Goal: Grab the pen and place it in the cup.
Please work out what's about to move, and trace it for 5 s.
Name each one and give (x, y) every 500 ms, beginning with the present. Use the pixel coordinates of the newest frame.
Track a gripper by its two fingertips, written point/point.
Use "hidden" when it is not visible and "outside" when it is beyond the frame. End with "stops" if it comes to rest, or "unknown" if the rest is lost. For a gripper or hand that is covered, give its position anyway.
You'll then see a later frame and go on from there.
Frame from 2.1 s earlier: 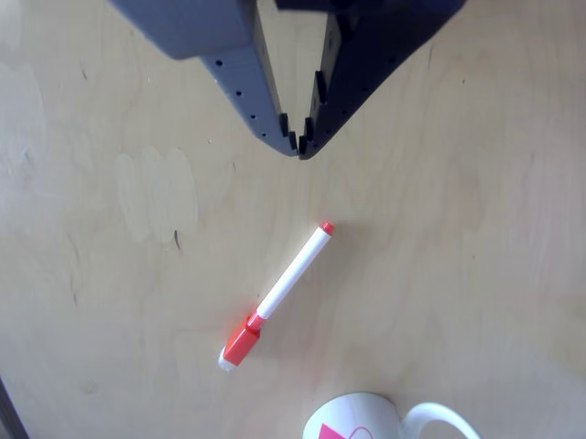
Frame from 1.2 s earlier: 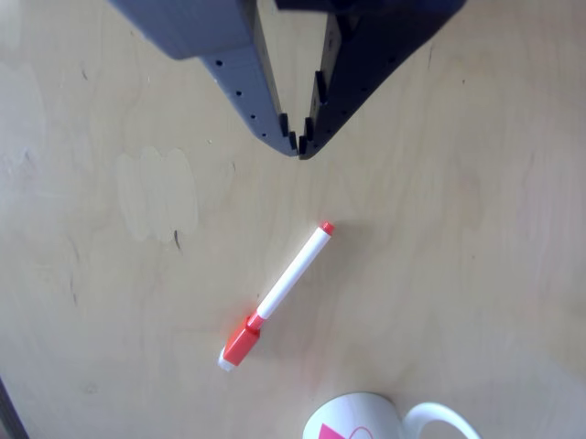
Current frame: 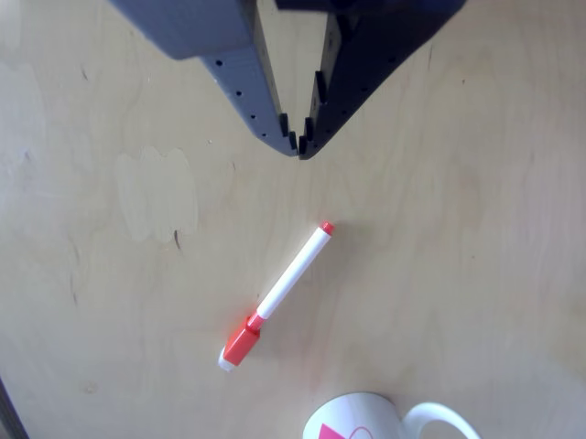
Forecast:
white marker pen with red cap: (276, 296) (276, 296) (277, 292) (296, 197) (270, 139) (246, 179) (252, 221) (244, 228) (257, 202) (274, 193) (277, 192)
robot gripper: (295, 155)/(302, 158) (295, 155)/(302, 158) (295, 155)/(302, 158) (287, 155)/(302, 158) (246, 158)/(302, 158) (195, 158)/(302, 158) (194, 158)/(302, 158) (194, 158)/(302, 158) (194, 158)/(302, 158) (194, 157)/(302, 158) (205, 158)/(302, 158)

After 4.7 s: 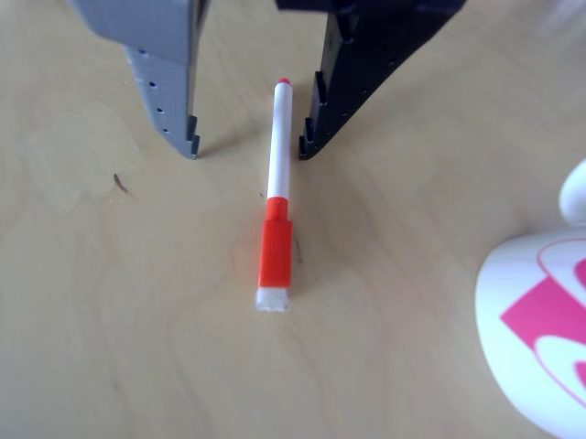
white marker pen with red cap: (277, 195) (277, 191) (281, 188) (288, 188) (293, 188) stops
robot gripper: (194, 157)/(302, 158) (212, 159)/(302, 158) (234, 160)/(302, 158) (262, 159)/(303, 158) (278, 158)/(303, 158) stops

